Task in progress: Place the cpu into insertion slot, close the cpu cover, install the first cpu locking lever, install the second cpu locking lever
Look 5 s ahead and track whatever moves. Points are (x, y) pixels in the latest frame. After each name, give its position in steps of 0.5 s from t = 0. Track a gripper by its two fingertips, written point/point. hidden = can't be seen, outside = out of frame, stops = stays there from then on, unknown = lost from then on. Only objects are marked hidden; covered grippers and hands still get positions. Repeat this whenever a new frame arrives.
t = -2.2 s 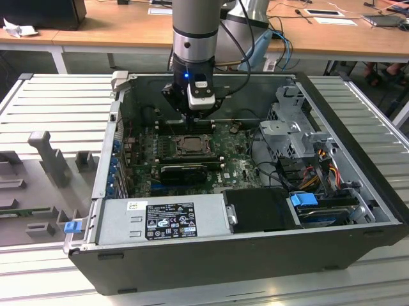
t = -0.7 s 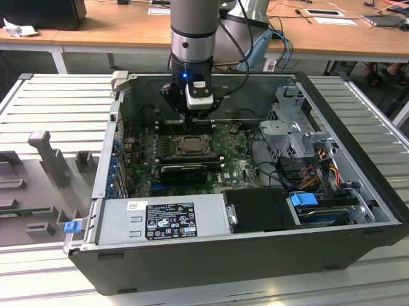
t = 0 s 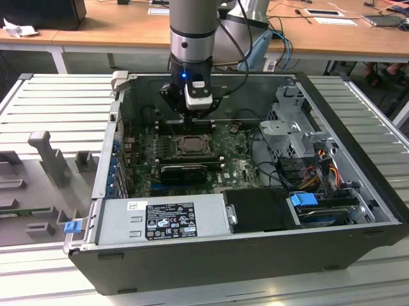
gripper: (190, 129)/(188, 128) (190, 129)/(188, 128) (189, 129)/(187, 128) (189, 129)/(187, 128) (188, 129)/(186, 128) (187, 129)/(185, 128) (186, 129)/(183, 128) (185, 129)/(182, 128) (183, 129)/(181, 128) stops

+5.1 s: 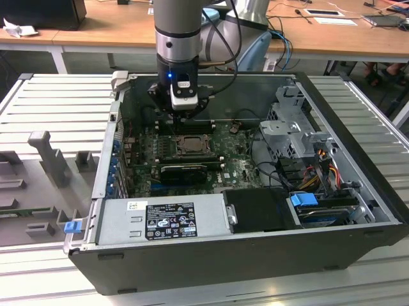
gripper: (180, 129)/(177, 128) (177, 129)/(174, 128) (175, 130)/(173, 129) (175, 130)/(172, 130) (174, 130)/(172, 130) (172, 130)/(170, 130) (169, 130)/(166, 130) (168, 130)/(165, 130) (166, 130)/(166, 130) (162, 130)/(162, 130) (161, 128)/(161, 128)

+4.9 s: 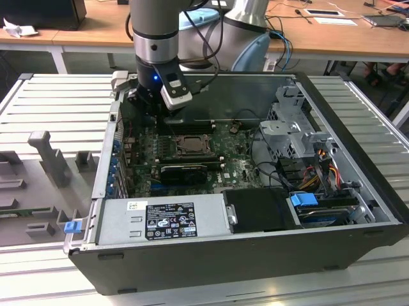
thin metal cpu locking lever: (172, 129) (172, 129) (172, 129) (172, 129) (173, 129) (174, 129) (175, 129) (176, 128) (183, 129) (189, 130) (189, 130)
gripper: (161, 128)/(161, 128) (160, 126)/(160, 126) (159, 123)/(159, 123) (159, 123)/(159, 123) (164, 122)/(164, 122) (166, 122)/(166, 122) (167, 122)/(167, 122) (173, 120)/(173, 120) (182, 120)/(182, 120) (187, 122)/(187, 122) (188, 125)/(188, 125)

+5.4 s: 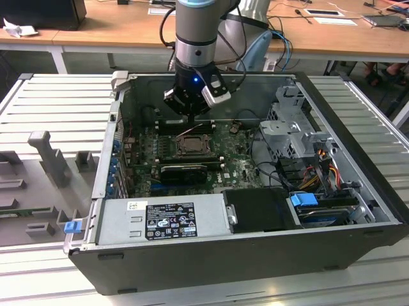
gripper: (191, 126)/(191, 126) (190, 126)/(190, 126) (191, 127)/(191, 127) (194, 128)/(194, 128) (195, 128)/(195, 128) (196, 129)/(196, 129) (197, 130)/(197, 130) stops

